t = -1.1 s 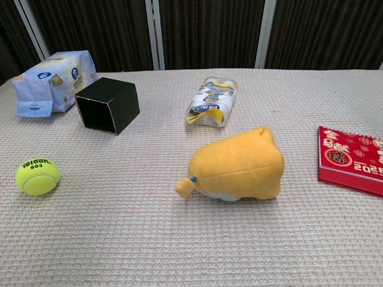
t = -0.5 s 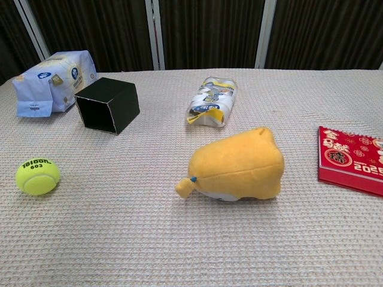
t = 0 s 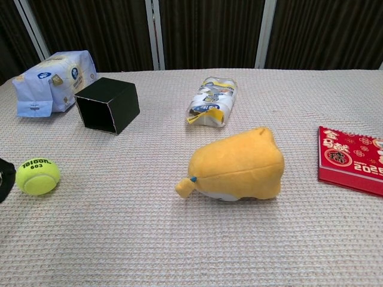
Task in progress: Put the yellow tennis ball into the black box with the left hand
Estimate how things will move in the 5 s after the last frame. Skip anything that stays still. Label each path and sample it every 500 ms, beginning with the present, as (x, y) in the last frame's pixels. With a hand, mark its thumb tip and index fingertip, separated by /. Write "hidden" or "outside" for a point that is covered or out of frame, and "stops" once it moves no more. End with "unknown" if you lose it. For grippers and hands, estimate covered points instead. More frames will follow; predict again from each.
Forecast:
yellow tennis ball: (38, 176) (38, 176) (38, 176) (43, 172) (52, 166) (60, 157) (67, 145) (66, 138) (70, 132) (81, 124) (92, 116)
left robot hand: (0, 215)/(0, 202) (8, 227)/(15, 224) (10, 228)/(22, 223) (28, 219)/(44, 211) (37, 207)/(53, 200) (46, 196)/(63, 188) (58, 182)/(75, 173) (58, 171)/(72, 164) (62, 162)/(73, 157) (71, 150)/(81, 147) (79, 141)/(90, 136)

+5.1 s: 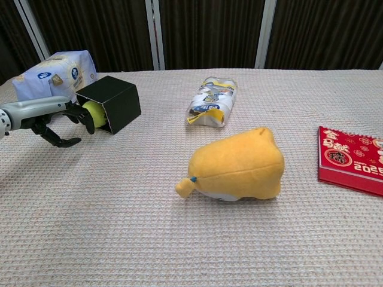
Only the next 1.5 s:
yellow tennis ball: (94, 114) (108, 105) stops
left robot hand: (81, 139)/(92, 133) (73, 144)/(96, 119) (59, 150)/(87, 108) outside

